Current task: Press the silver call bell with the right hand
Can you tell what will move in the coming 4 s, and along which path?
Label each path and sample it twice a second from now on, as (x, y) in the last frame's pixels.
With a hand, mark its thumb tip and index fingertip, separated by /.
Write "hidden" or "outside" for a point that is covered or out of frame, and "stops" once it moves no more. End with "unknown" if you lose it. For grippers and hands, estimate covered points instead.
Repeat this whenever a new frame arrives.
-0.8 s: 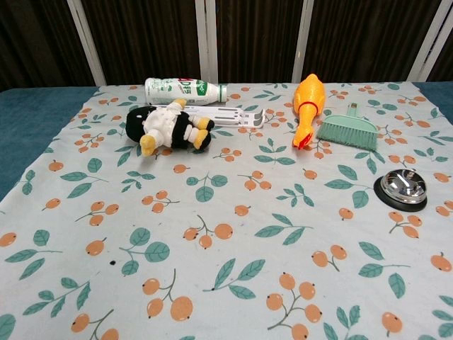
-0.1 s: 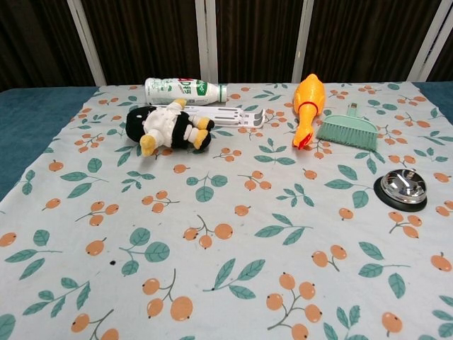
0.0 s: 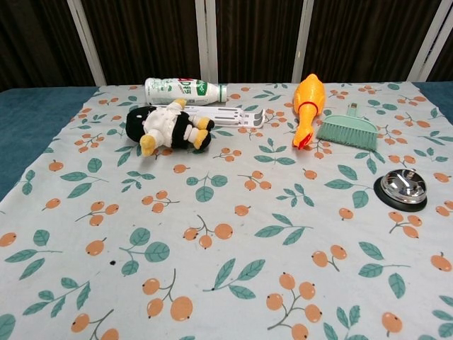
right robot hand: outside outside (433, 149)/(386, 119) (419, 158)/(371, 135) (408, 173)/(363, 153) (405, 173)/(361, 152) (423, 139)/(388, 112) (452, 96)/(432, 63) outside

